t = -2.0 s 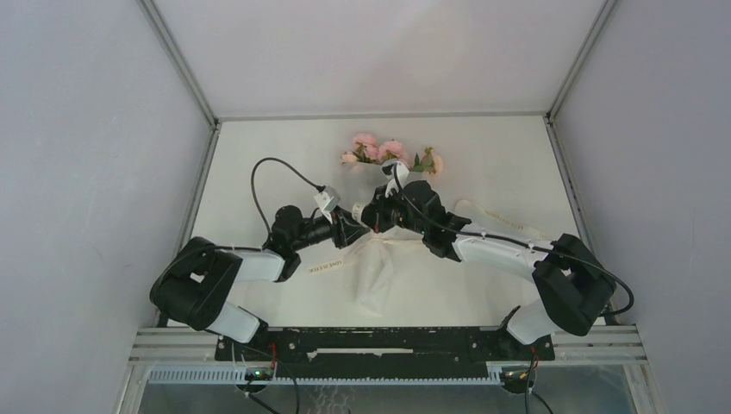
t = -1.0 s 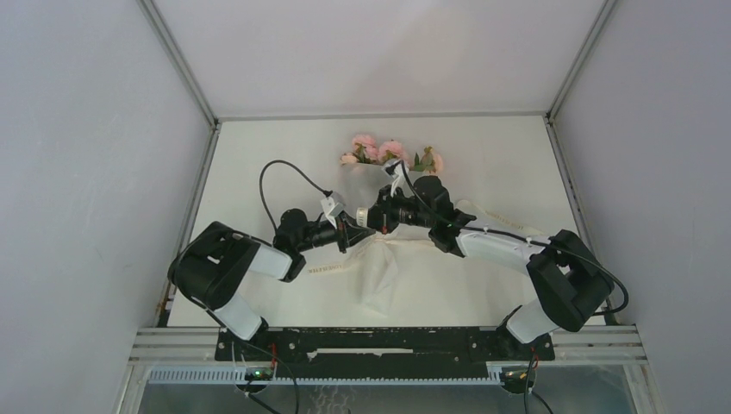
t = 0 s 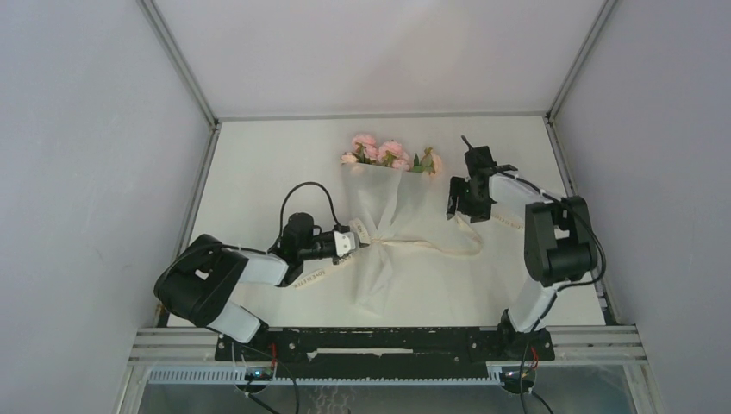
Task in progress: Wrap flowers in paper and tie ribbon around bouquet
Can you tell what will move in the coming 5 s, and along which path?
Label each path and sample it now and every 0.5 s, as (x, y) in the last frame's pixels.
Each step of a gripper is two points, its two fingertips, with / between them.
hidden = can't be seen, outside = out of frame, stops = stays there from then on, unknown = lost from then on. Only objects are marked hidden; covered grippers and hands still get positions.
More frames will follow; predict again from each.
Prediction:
cream ribbon: (407, 244) (402, 240) (377, 222) (366, 237) (364, 239) (363, 242) (360, 247) stops
robot's left gripper: (369, 243)/(369, 243) (367, 248)/(367, 248) (363, 266)/(363, 266) (363, 266)/(363, 266) (363, 265)/(363, 265) (362, 264)/(362, 264) (358, 252)/(359, 262) (345, 213)/(352, 230) (307, 215)/(318, 217) (312, 225)/(313, 225) (323, 210)/(323, 210)
robot's right gripper: (451, 218)/(470, 221) (455, 207)/(455, 207) (330, 172)/(330, 172) (326, 215)/(343, 203) (348, 234)/(359, 223) (349, 249)/(349, 249) (361, 245)/(361, 245) (362, 240)/(362, 240) (358, 240)/(358, 240) (359, 238)/(359, 238) (362, 226)/(362, 226)

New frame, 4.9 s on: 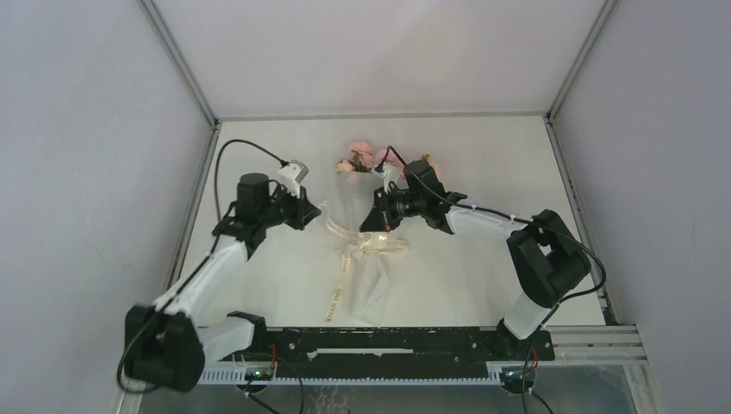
cream ribbon: (359, 250) (363, 253) (367, 260) (369, 262) (372, 265) (375, 272) (375, 275) (373, 281) (374, 284) stops
robot's left gripper: (321, 212)/(321, 212) (353, 258)/(353, 258) (392, 304)/(392, 304) (415, 277)/(415, 277) (424, 278)/(424, 278) (436, 288)/(436, 288) (427, 266)/(421, 301) (390, 238)/(391, 277) (398, 223)/(399, 262) (398, 262)/(381, 295) (337, 234)/(354, 257)

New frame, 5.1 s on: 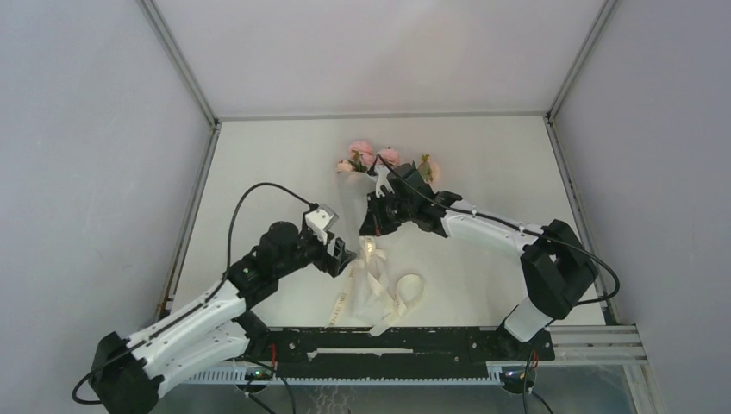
robot's left gripper: (336, 236)/(356, 254) (354, 234)/(366, 249) (357, 232)/(361, 237) (354, 233)/(354, 233) (348, 234)/(348, 234) (347, 232)/(347, 232) (349, 238)/(349, 238) (349, 238)/(349, 238) (349, 237)/(349, 237) (349, 237)/(349, 237) (335, 232)/(341, 235)
robot's right gripper: (360, 233)/(360, 233) (349, 230)/(349, 230) (344, 232)/(344, 232) (356, 232)/(364, 226) (361, 251)/(370, 242) (371, 247)/(371, 247) (372, 266)/(376, 259) (377, 227)/(377, 227) (373, 256)/(373, 256) (361, 264)/(362, 263) (353, 265)/(353, 264)

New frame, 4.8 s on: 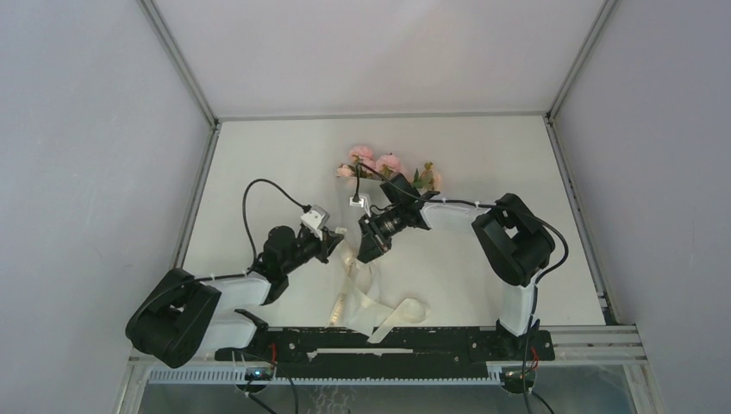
robot's left gripper: (342, 234)/(342, 234) (311, 227)/(332, 229) (341, 240)/(343, 258) (352, 265)/(345, 282) (353, 274)/(348, 283) (354, 266)/(354, 266) (356, 252)/(356, 252) (357, 249)/(357, 249) (357, 249)/(357, 249) (354, 245)/(352, 251) (356, 250)/(353, 255)

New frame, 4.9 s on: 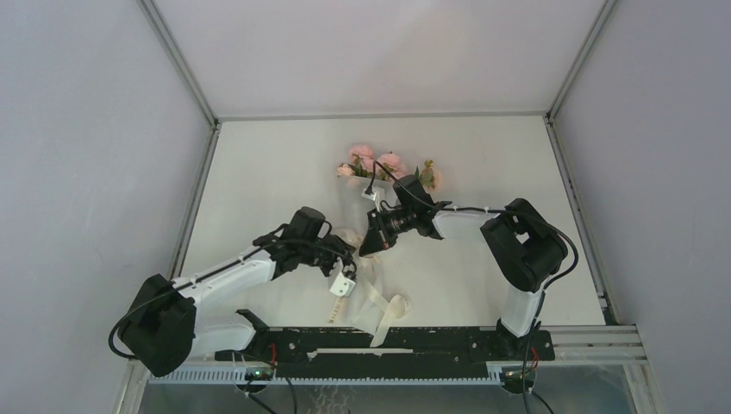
robot's left gripper: (356, 251)/(353, 256) (359, 246)/(355, 253) (359, 251)/(359, 252) (356, 248)/(356, 248) (349, 254)/(349, 254) (346, 256)/(346, 256) (346, 259)/(346, 259) (342, 238)/(334, 270) (337, 225)/(336, 254) (338, 236)/(338, 236) (322, 236)/(322, 236)
robot's right gripper: (359, 253)/(359, 253) (359, 253)/(359, 253) (360, 254)/(360, 254) (361, 254)/(361, 253) (361, 253)/(361, 253) (367, 250)/(367, 250) (374, 248)/(374, 248) (377, 248)/(377, 248) (374, 247)/(374, 247) (373, 243)/(373, 243) (384, 237)/(384, 237)

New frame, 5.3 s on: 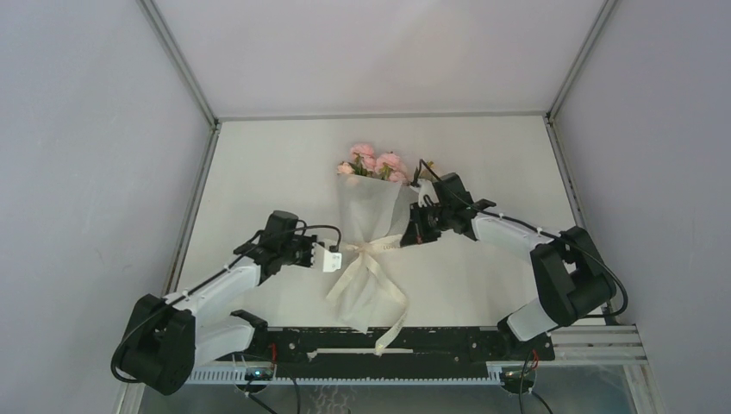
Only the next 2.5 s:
cream ribbon: (370, 270) (373, 262) (372, 254) (375, 254) (378, 257) (380, 258)
robot's left gripper: (312, 245)/(312, 245) (305, 245)/(305, 245) (301, 244)/(301, 244) (299, 246)/(299, 246) (299, 247)/(299, 247) (307, 268)/(307, 268)
robot's right gripper: (402, 243)/(402, 243) (418, 255)/(418, 255) (430, 258)/(430, 258) (436, 258)/(436, 258) (440, 259)/(440, 259) (440, 255)/(445, 257)

